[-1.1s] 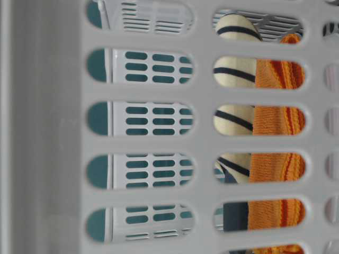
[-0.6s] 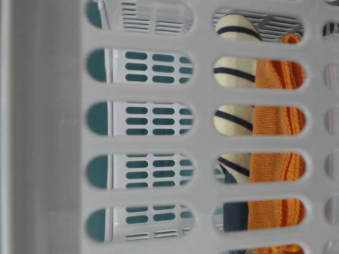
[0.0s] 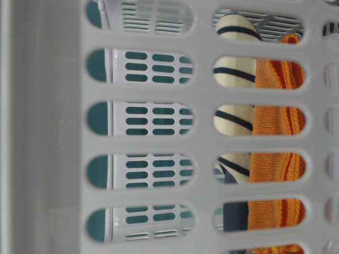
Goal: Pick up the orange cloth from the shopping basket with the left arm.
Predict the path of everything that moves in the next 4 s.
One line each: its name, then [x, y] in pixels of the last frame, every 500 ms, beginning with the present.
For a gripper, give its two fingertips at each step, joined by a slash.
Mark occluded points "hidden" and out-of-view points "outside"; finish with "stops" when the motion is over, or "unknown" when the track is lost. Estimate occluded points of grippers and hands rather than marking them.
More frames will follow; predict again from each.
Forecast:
orange cloth: [281, 153] [281, 153] [281, 153] [277, 157] [271, 163] [199, 151] hidden hidden hidden
robot gripper: outside [156, 148]/[151, 144] [226, 150]/[219, 142] [274, 157]/[267, 147] [284, 168]/[279, 157] [200, 151]/[196, 143] outside outside outside

